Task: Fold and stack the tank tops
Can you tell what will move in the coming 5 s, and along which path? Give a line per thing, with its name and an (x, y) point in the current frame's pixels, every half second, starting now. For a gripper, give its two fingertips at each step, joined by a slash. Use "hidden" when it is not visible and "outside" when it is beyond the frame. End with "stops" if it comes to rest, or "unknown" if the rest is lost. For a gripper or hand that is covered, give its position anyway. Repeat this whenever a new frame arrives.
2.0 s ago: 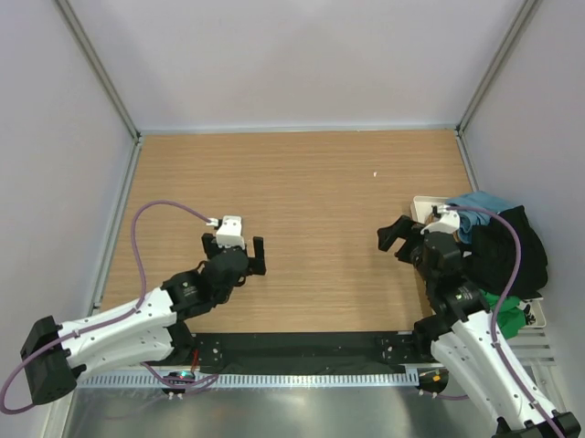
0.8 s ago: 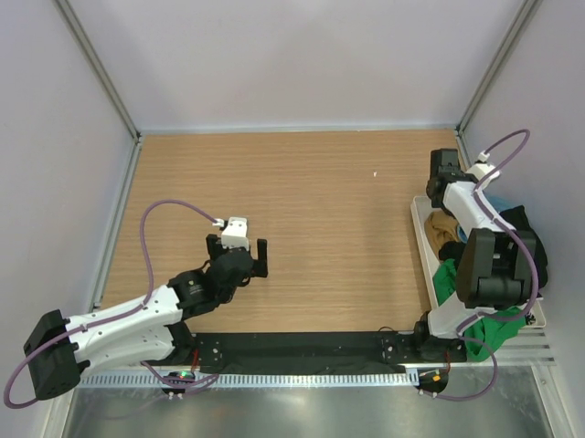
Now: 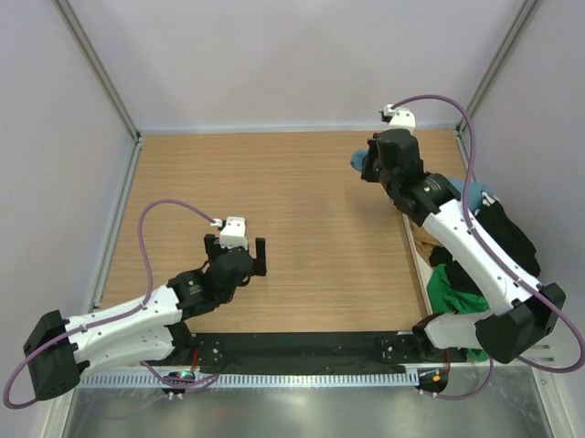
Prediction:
blue tank top: (435, 187) (276, 150) (257, 170) (240, 191) (236, 196) (268, 204) (278, 206) (276, 207) (273, 211) (288, 219) (320, 233)
robot's left gripper: (229, 248)/(263, 250) (225, 245)/(259, 247) (217, 245)/(251, 244) (203, 245)/(234, 236) (196, 246)/(226, 235) (193, 248)/(224, 236) (191, 248)/(222, 236) (190, 249)/(221, 237) (191, 249)/(222, 238) (193, 251)/(224, 241) (199, 251)/(229, 243)
robot's right gripper: (364, 161)/(365, 161) (315, 94)/(315, 94) (322, 190)/(349, 186) (305, 205)/(326, 203) (298, 207)/(302, 207) (340, 212)/(354, 214) (290, 194)/(312, 193) (259, 210)/(270, 209) (293, 227)/(293, 227) (338, 246)/(339, 246) (351, 240)/(361, 241)

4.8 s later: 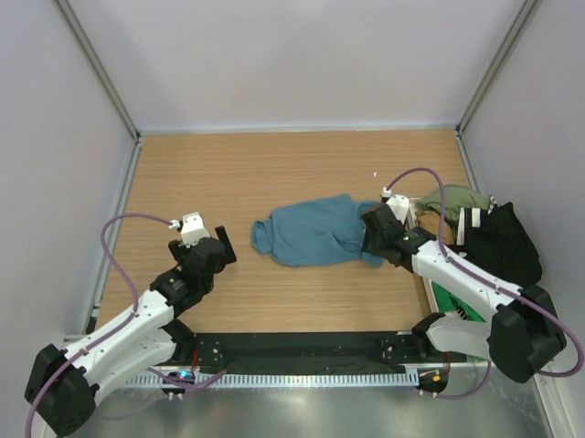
blue tank top: (319, 232) (322, 234) (322, 234) (331, 228) (334, 227) (334, 228) (327, 229) (320, 231) (315, 233) stops
robot's left gripper: (195, 252)/(226, 243) (205, 251)/(235, 244) (230, 241)/(260, 237) (245, 229)/(272, 223) (263, 230)/(286, 225) (277, 227)/(277, 227) (216, 210)/(243, 197) (248, 232)/(259, 229) (268, 258)/(279, 255) (277, 258)/(283, 256) (282, 248)/(282, 248)
robot's right gripper: (368, 244)/(383, 247) (331, 241)/(341, 240) (334, 244)/(334, 244) (365, 217)/(365, 217) (370, 221)/(370, 221) (372, 223)/(372, 223) (370, 224)/(370, 224) (366, 228)/(366, 228) (362, 231)/(363, 231) stops

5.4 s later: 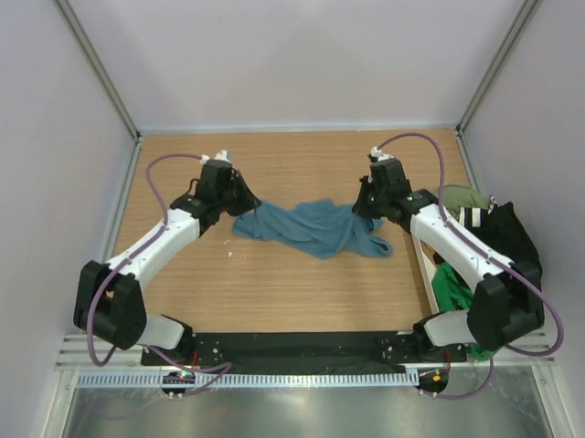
blue tank top: (313, 227) (293, 220) (279, 217) (288, 231) (295, 243) (296, 243) (299, 242) (304, 241) stops
robot's left gripper: (260, 203)/(260, 203) (211, 144)/(212, 144) (161, 188)/(161, 188) (216, 184)/(216, 184) (219, 180)/(235, 168) (216, 190)/(231, 178) (216, 195)/(232, 184) (229, 192)/(244, 182) (231, 193)/(248, 183) (236, 194)/(249, 187) (247, 184)/(248, 184)
robot's right gripper: (356, 209)/(356, 209) (348, 154)/(348, 154) (374, 183)/(375, 183) (340, 179)/(340, 179) (334, 169)/(350, 174) (354, 182)/(358, 184) (381, 199)/(384, 200) (354, 177)/(369, 183) (331, 186)/(341, 189) (335, 183)/(339, 184) (336, 182)/(338, 182)

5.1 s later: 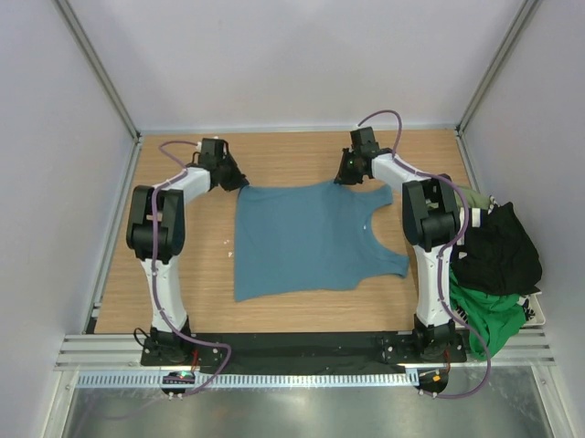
robot's left gripper: (248, 183)/(248, 182) (240, 179)/(240, 178) (244, 182)/(251, 175) (244, 185)/(252, 178) (234, 187)/(246, 179) (213, 196)/(240, 181) (213, 253)/(235, 237) (218, 279)/(238, 267) (225, 286)/(242, 277) (232, 287)/(243, 282) (235, 291)/(244, 286)
robot's right gripper: (336, 182)/(338, 182) (340, 180)/(340, 180) (339, 179)/(339, 179) (339, 180)/(340, 180) (336, 179)/(343, 181) (346, 187)/(368, 194) (359, 253)/(375, 257) (351, 281)/(363, 284) (349, 278)/(351, 278) (346, 271)/(352, 271) (349, 271)/(350, 271)

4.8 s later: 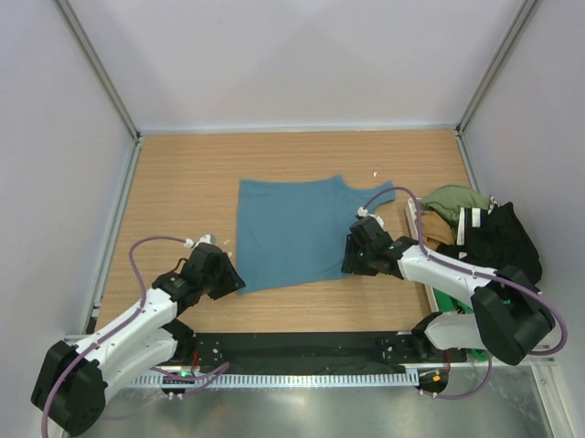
robot's left gripper: (234, 288)/(244, 283) (239, 291)/(241, 290) (241, 291)/(241, 291) (245, 276)/(245, 276) (240, 263)/(241, 262) (241, 250)/(241, 249) (239, 240)/(239, 240) (239, 240)/(239, 240) (240, 233)/(244, 231) (229, 251)/(246, 242) (243, 262)/(251, 257)
robot's right gripper: (343, 269)/(354, 270) (349, 273)/(350, 273) (354, 288)/(355, 288) (351, 275)/(352, 275) (350, 261)/(350, 262) (356, 251)/(357, 251) (355, 243)/(357, 243) (351, 234)/(353, 234) (346, 228)/(363, 230) (364, 237)/(382, 241) (366, 246)/(384, 251)

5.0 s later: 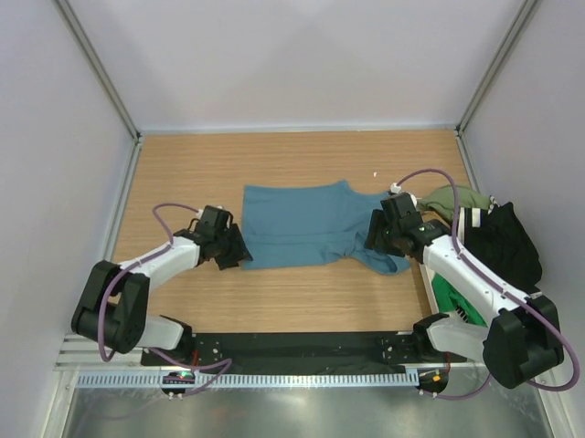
blue tank top: (314, 227) (306, 227) (288, 227) (281, 226) stops
robot's left gripper: (239, 263)/(251, 258) (228, 248)/(228, 248) (211, 243)/(211, 242) (203, 242)/(203, 241) stops
robot's right gripper: (366, 245)/(383, 249) (364, 254)/(382, 259) (350, 276)/(368, 278) (364, 270)/(365, 270) (372, 260)/(379, 262) (367, 254)/(387, 260) (367, 242)/(387, 248) (351, 236)/(365, 238) (315, 251)/(329, 253) (302, 258)/(313, 260) (302, 256)/(303, 257)

